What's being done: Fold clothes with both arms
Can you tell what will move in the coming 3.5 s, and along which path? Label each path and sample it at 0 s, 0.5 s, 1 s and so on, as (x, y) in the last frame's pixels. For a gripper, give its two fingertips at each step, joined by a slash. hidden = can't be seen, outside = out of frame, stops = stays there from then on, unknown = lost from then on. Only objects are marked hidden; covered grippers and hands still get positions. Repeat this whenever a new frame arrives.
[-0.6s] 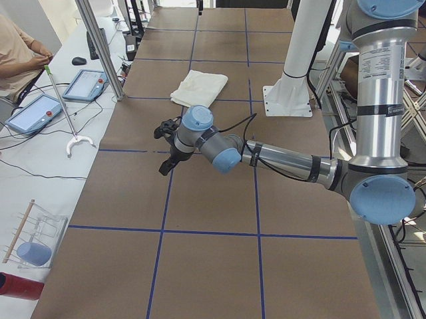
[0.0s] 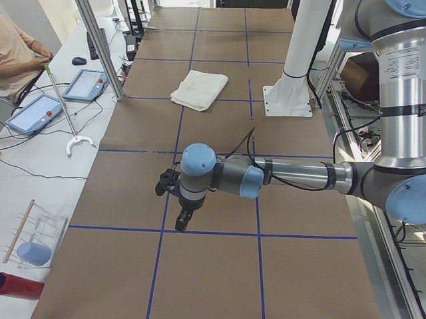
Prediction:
robot's left gripper: (182, 227)/(194, 206) (204, 243)/(211, 219) (207, 236)/(213, 212) (205, 235)/(212, 211) (201, 231)/(209, 208) stops

